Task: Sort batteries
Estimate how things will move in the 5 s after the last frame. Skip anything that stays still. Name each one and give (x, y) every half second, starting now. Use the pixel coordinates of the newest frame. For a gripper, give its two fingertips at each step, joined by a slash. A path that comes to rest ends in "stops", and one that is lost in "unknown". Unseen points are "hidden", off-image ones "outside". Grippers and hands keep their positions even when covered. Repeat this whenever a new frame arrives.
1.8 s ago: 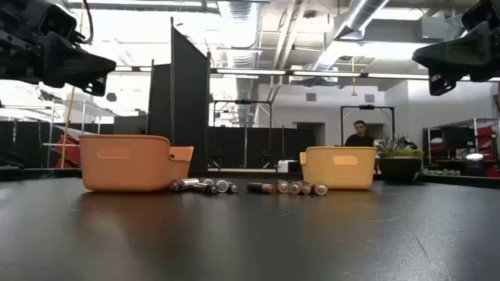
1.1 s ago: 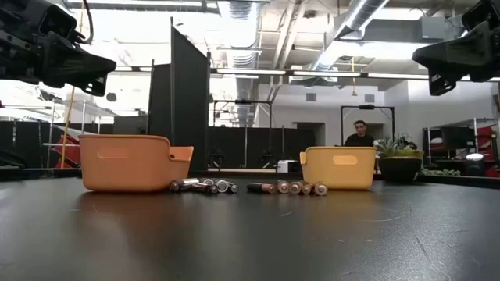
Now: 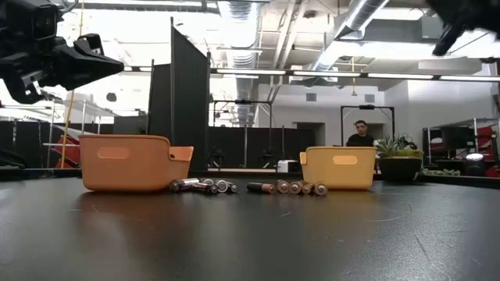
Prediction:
black and copper AA battery: (320, 189) (320, 189) (320, 189) (320, 189) (320, 189) (320, 189) (320, 189) (320, 189) (321, 189) (326, 189) (331, 189)
left gripper: (123, 66)/(123, 68) (123, 25)/(123, 27) (124, 26)/(124, 29) (126, 28)/(126, 30) (127, 24)/(127, 26) (127, 26)/(127, 29) (128, 30)/(128, 34) stops
right gripper: outside outside outside (305, 112)/(321, 109) (316, 142)/(323, 143) (320, 167)/(325, 169) (319, 180)/(331, 182) (312, 179)/(335, 182) (308, 180)/(334, 183) (310, 188)/(338, 188) (314, 192)/(340, 190)

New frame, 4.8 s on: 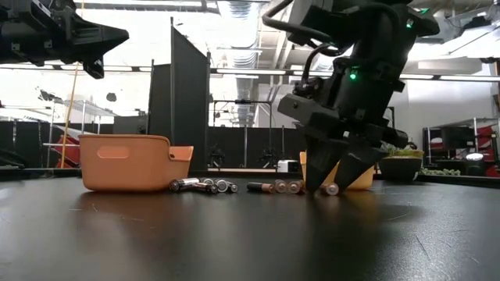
black and copper AA battery: (329, 189) (334, 189) (338, 189) (341, 187) (341, 177) (323, 158) (295, 129) (313, 133) (332, 138) (344, 140) hidden
black and copper AAA battery: (309, 189) (311, 189) (314, 188) (315, 188) (318, 188) stops
left gripper: (128, 34)/(128, 37) (128, 34)/(128, 37) (128, 34)/(128, 37) (128, 34)/(128, 37) (128, 34)/(128, 37) (128, 34)/(128, 37) (128, 34)/(128, 37) (129, 43)/(129, 46) (129, 51)/(129, 54) (136, 62)/(136, 65) (152, 76)/(152, 78)
right gripper: (311, 192)/(340, 190) (319, 193)/(340, 190) (328, 193)/(340, 190) (332, 192)/(342, 189) (333, 182)/(343, 180) (315, 164)/(323, 162) (287, 133)/(295, 132) (307, 137)/(313, 136) (327, 142)/(332, 140) (334, 141)/(337, 140) (321, 131)/(324, 133)

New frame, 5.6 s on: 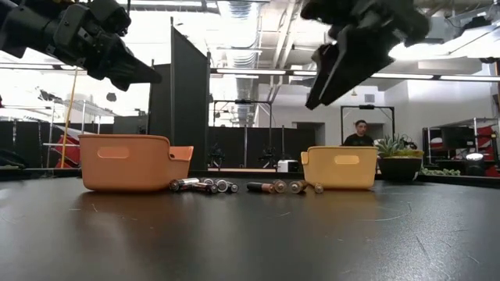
black and copper AA battery: (298, 187) (298, 187) (298, 187) (298, 187) (302, 187) (310, 187) (317, 187) (313, 187) stops
black and copper AAA battery: (319, 188) (318, 188) (318, 188) (318, 188) (319, 189) (330, 189) (361, 190) (393, 191) (423, 191) (436, 192) (449, 193)
right gripper: (309, 108)/(324, 105) (309, 148)/(326, 153) (305, 166)/(323, 174) (296, 172)/(313, 180) (294, 181)/(310, 190) (297, 187)/(310, 196) (300, 189)/(308, 194) (299, 187)/(308, 192) (303, 183)/(316, 192) (307, 186)/(316, 193) (311, 190)/(317, 194)

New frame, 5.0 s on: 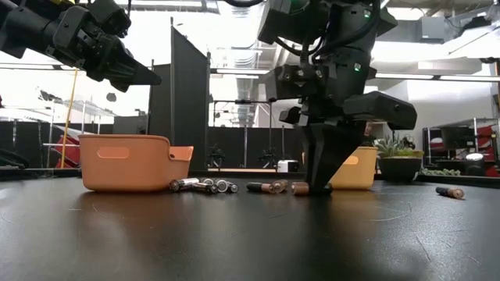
black and copper AA battery: (312, 189) (307, 190) (338, 197) (385, 208) (397, 214) (395, 214) (389, 212) (386, 212) (376, 210) (338, 179) (294, 140)
left gripper: (161, 79)/(160, 81) (161, 79)/(160, 81) (161, 79)/(160, 81) (161, 76)/(161, 78) (162, 69)/(162, 72) stops
right gripper: (311, 190)/(317, 194) (302, 187)/(307, 191) (318, 166)/(324, 167) (360, 161)/(395, 176) (389, 202)/(472, 245) (393, 203)/(466, 242) (389, 210)/(432, 231) (386, 215)/(412, 224) (379, 213)/(401, 222) (341, 183)/(358, 189) (297, 146)/(309, 149)

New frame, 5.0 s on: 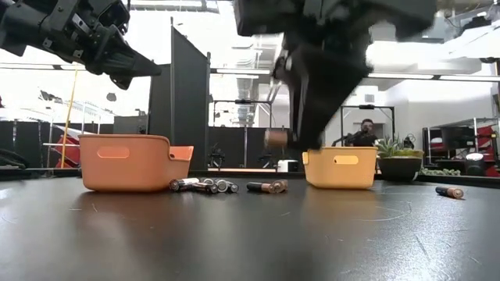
black and copper AA battery: (294, 140) (315, 109) hidden hidden hidden hidden hidden hidden hidden hidden hidden
left gripper: (161, 70)/(160, 73) (161, 70)/(160, 73) (161, 71)/(160, 73) (160, 71)/(160, 74) (159, 76)/(158, 79) (156, 83)/(155, 85) stops
right gripper: (297, 146)/(309, 149) (318, 113)/(324, 115) (325, 116)/(329, 118) (328, 124)/(330, 126) (351, 122)/(354, 124) (398, 128)/(407, 128) (434, 165)/(457, 164) (441, 188)/(461, 187) (449, 196)/(462, 193) stops

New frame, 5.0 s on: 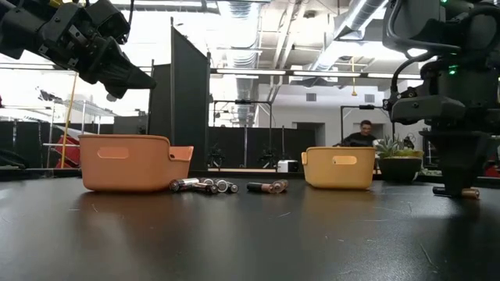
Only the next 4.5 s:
black and copper AAA battery: (455, 192) (426, 163) (397, 134) (367, 105) (348, 116) hidden hidden hidden hidden hidden
black and copper AAA battery: (261, 188) (261, 188) (261, 188) (261, 188) (261, 188) (261, 188) (261, 188) (261, 188) (255, 188) (248, 188)
left gripper: (155, 83)/(155, 85) (155, 83)/(155, 85) (155, 83)/(155, 85) (155, 83)/(155, 85) (155, 75)/(154, 77) (153, 70)/(152, 74) (151, 81)/(150, 84) (155, 87)/(153, 89) stops
right gripper: (453, 196)/(462, 193) (424, 167)/(432, 164) (395, 138)/(402, 135) (366, 109)/(371, 106) (339, 118)/(346, 117) (308, 111)/(317, 112) (277, 125)/(290, 127) (276, 179)/(294, 186) (278, 183)/(290, 189) (281, 188)/(287, 193)

